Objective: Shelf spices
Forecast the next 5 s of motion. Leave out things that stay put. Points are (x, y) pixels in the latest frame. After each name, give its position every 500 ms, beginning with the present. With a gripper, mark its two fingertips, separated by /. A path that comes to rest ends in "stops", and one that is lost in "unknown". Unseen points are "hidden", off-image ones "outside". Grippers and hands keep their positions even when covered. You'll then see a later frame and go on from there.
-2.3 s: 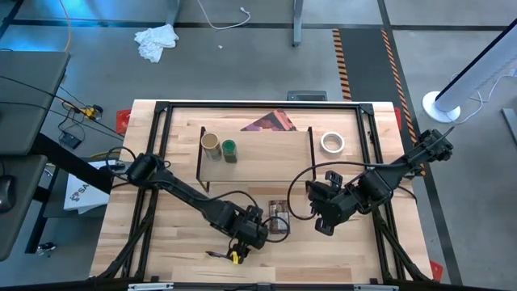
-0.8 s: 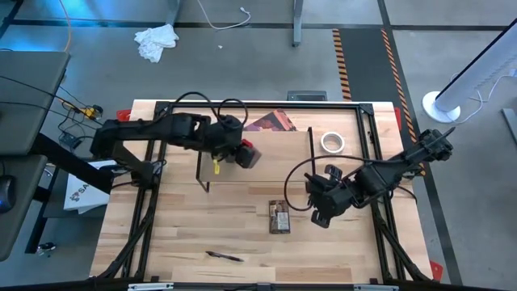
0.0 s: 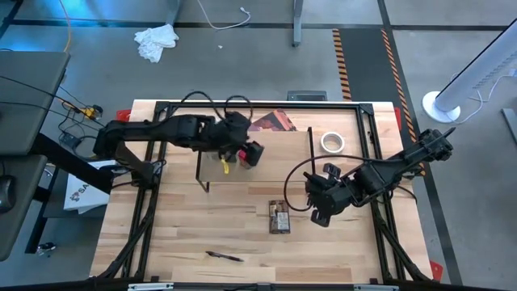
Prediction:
brown spice pouch: (279, 217) (279, 217) (279, 217) (279, 217) (279, 217) (279, 217) (279, 217) (271, 209) (264, 204) (265, 208) (267, 212)
robot's left gripper: (248, 137)/(262, 147) (240, 139)/(248, 157) (219, 200)/(228, 219) (205, 218)/(215, 234) (204, 214)/(215, 230) (204, 214)/(215, 229) (205, 213)/(217, 225) (210, 206)/(223, 217) (215, 183)/(226, 199) (244, 174)/(246, 203) (265, 199)/(263, 226)
robot's right gripper: (309, 196)/(309, 196) (302, 198)/(302, 198) (297, 228)/(297, 226) (286, 240)/(285, 225) (281, 235)/(279, 221) (282, 238)/(279, 224) (282, 232)/(280, 226) (282, 224)/(282, 224) (265, 210)/(265, 210) (275, 216)/(275, 216) (278, 220)/(278, 220)

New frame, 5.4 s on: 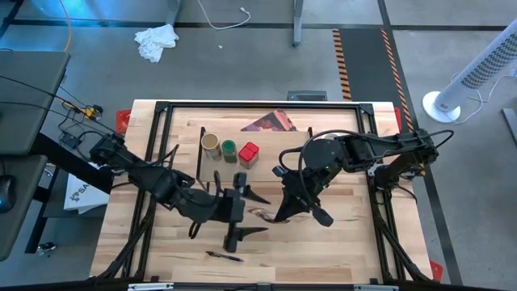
green-lidded spice jar: (229, 151) (229, 151) (229, 151) (229, 151) (229, 151) (231, 151) (234, 152) (239, 153) (242, 154) stops
gold-lidded spice jar: (212, 146) (212, 146) (212, 146) (212, 146) (212, 146) (214, 147) (219, 148) (224, 149) (227, 150) stops
brown spice pouch: (268, 216) (265, 215) (239, 207) (196, 147) (194, 136) (196, 134) (205, 141) (210, 143) (213, 145) (213, 156) (213, 157)
robot's left gripper: (271, 203)/(268, 228) (271, 215)/(270, 217) (250, 206)/(250, 207) (195, 142)/(196, 143) (194, 133)/(195, 133) (196, 134)/(197, 134) (210, 144)/(211, 144) (212, 142)/(213, 142) (214, 146)/(217, 147) (213, 147)/(220, 148) (207, 140)/(214, 141)
robot's right gripper: (277, 220)/(277, 220) (273, 216)/(273, 216) (265, 195)/(262, 182) (275, 178)/(272, 159) stops

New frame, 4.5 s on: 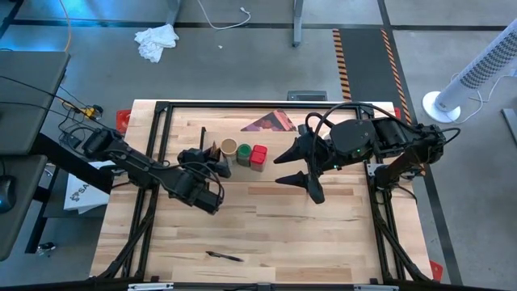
robot's left gripper: (213, 147)/(220, 148) (207, 140)/(214, 141) (196, 132)/(202, 134) (201, 159)/(203, 165) (192, 154)/(194, 161) (191, 157)/(192, 164) (188, 152)/(191, 159) (187, 148)/(190, 155) (186, 147)/(189, 154) (215, 136)/(215, 145) (214, 133)/(213, 140)
robot's right gripper: (276, 180)/(275, 162) (276, 180)/(275, 162) (276, 180)/(274, 162) (287, 178)/(287, 170) (270, 168)/(270, 168) (272, 162)/(272, 162) (264, 157)/(264, 157) (260, 152)/(260, 152) (272, 147)/(272, 147) (309, 130)/(309, 130) (344, 127)/(344, 127)

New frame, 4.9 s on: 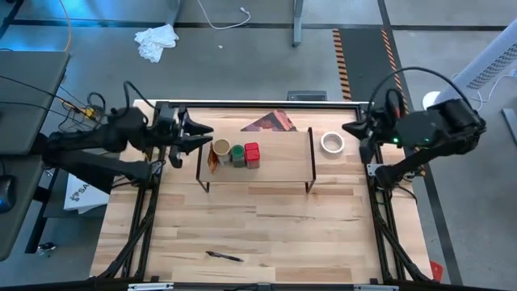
robot's left gripper: (214, 130)/(214, 137) (204, 143)/(203, 147) (201, 151)/(201, 151) (205, 160)/(205, 161) stops
robot's right gripper: (341, 127)/(341, 127) (350, 131)/(350, 131) (352, 128)/(352, 128) (352, 128)/(352, 128) (355, 128)/(355, 128) (345, 154)/(345, 154) (340, 162)/(340, 162) (330, 174)/(330, 174) (323, 172)/(323, 172) (319, 174)/(319, 174) (318, 173)/(318, 173)

